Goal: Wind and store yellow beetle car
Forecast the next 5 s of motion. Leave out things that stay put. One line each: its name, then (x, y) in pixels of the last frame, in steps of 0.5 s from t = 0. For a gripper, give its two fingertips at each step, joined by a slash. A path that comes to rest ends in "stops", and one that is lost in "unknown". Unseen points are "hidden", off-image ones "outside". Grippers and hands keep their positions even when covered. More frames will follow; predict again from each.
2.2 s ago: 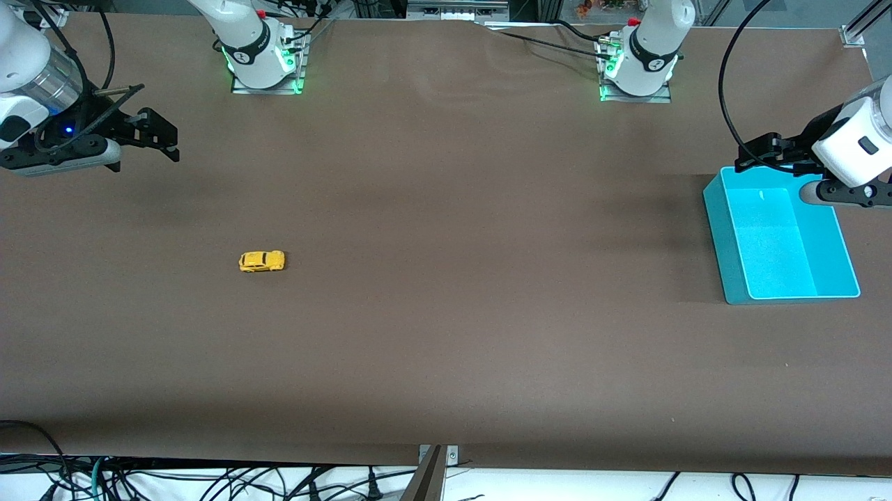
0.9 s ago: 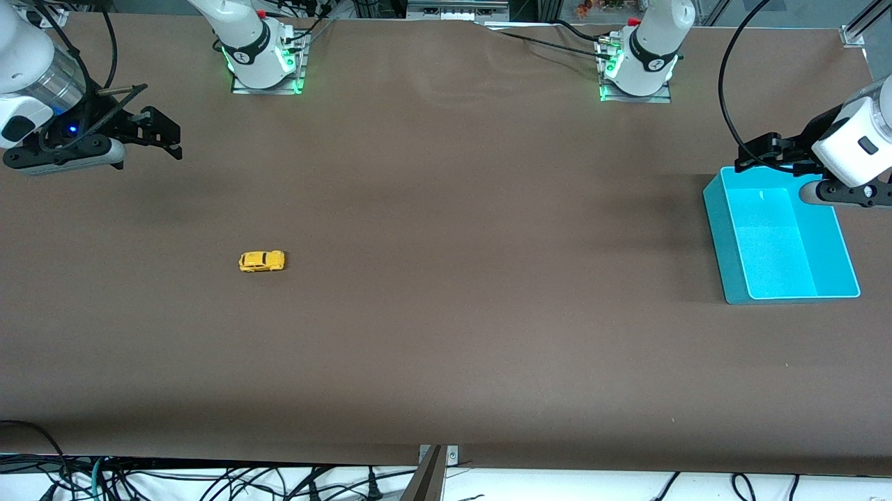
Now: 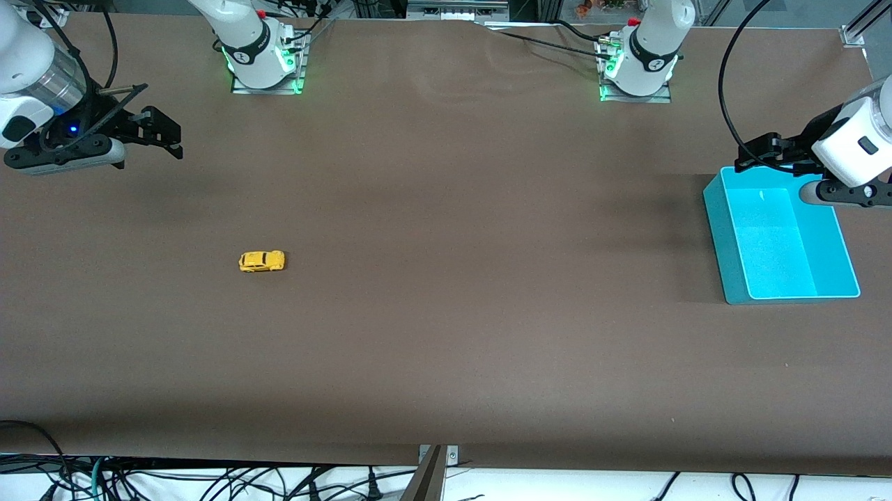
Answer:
yellow beetle toy car: (262, 260) (262, 260) (262, 260) (262, 260) (262, 260) (262, 260) (263, 260) (263, 259) (262, 259) (244, 261) (221, 263)
robot's right gripper: (124, 164)/(178, 155) (126, 164)/(179, 154) (151, 178)/(200, 166) (198, 220)/(238, 202) (234, 253)/(255, 219) (258, 268)/(266, 234) (261, 268)/(266, 242) (263, 266)/(265, 251) (263, 266)/(265, 251) (246, 268)/(247, 253) (203, 271)/(205, 256)

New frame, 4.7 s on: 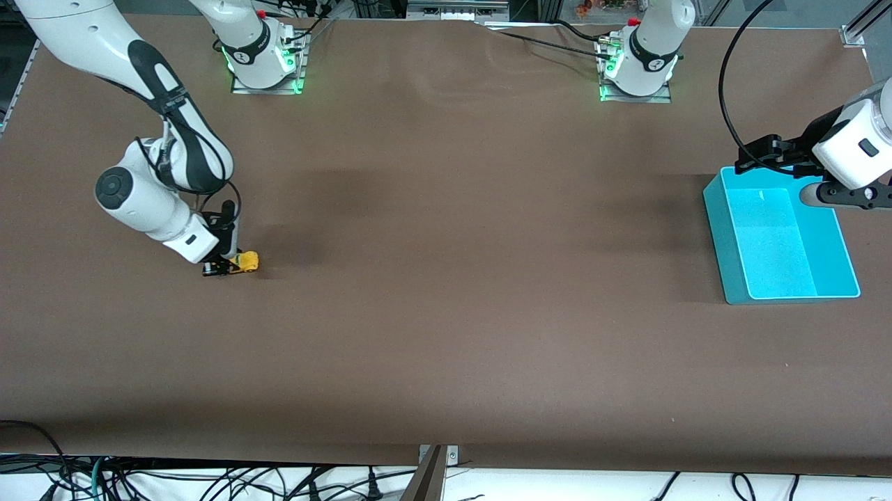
yellow beetle toy car: (237, 262) (213, 264) (190, 267) (205, 265) (230, 263) (343, 251) (499, 234) (617, 221) (682, 213) stops
robot's left gripper: (739, 167)/(792, 171) (738, 167)/(792, 172) (738, 167)/(792, 172) (738, 167)/(792, 172) (738, 167)/(792, 172) (738, 167)/(792, 172) (729, 164)/(782, 172) (707, 156)/(748, 186) (696, 159)/(716, 198) (689, 168)/(700, 206) (691, 177)/(701, 212)
robot's right gripper: (236, 268)/(237, 254) (191, 271)/(193, 257) (184, 273)/(186, 259) (184, 274)/(186, 260) (194, 286)/(197, 257) (176, 296)/(180, 257) (114, 271)/(131, 228) (71, 233)/(108, 191) (71, 198)/(122, 171) (83, 168)/(136, 155) (94, 164)/(147, 155)

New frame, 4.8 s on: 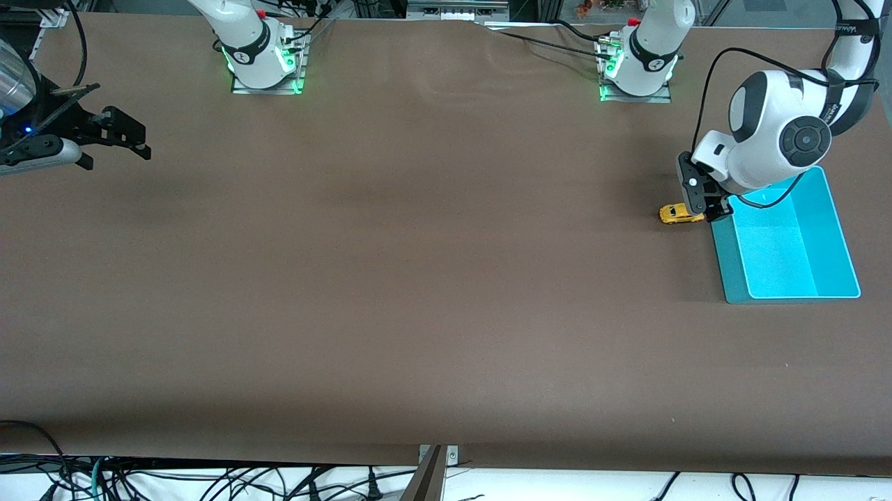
yellow beetle toy car: (682, 213) (682, 213) (682, 213) (682, 213) (683, 215) (690, 215) (715, 212) (755, 213) (782, 223) (772, 244) (762, 248)
robot's left gripper: (690, 173)/(700, 210) (685, 180)/(695, 213) (682, 194)/(690, 227) (676, 200)/(683, 232) (676, 210)/(679, 227) (681, 208)/(684, 225) (702, 203)/(704, 222) (755, 203)/(758, 224) (780, 216)/(781, 236) (766, 238)/(765, 256) (753, 241)/(753, 259)

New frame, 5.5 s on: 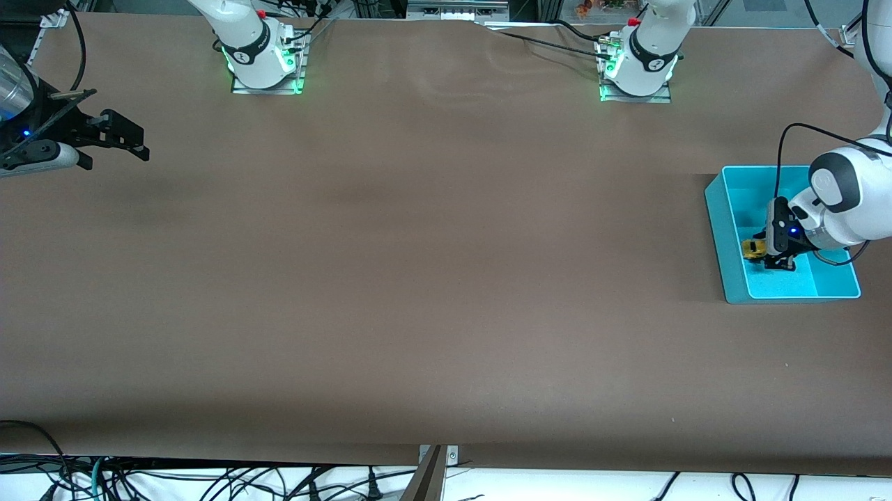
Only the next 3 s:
robot's left gripper: (756, 239)/(756, 260) (782, 215)/(785, 252) (766, 204)/(783, 242) (730, 202)/(760, 236) (716, 190)/(761, 212) (723, 176)/(772, 178) (730, 162)/(780, 162)

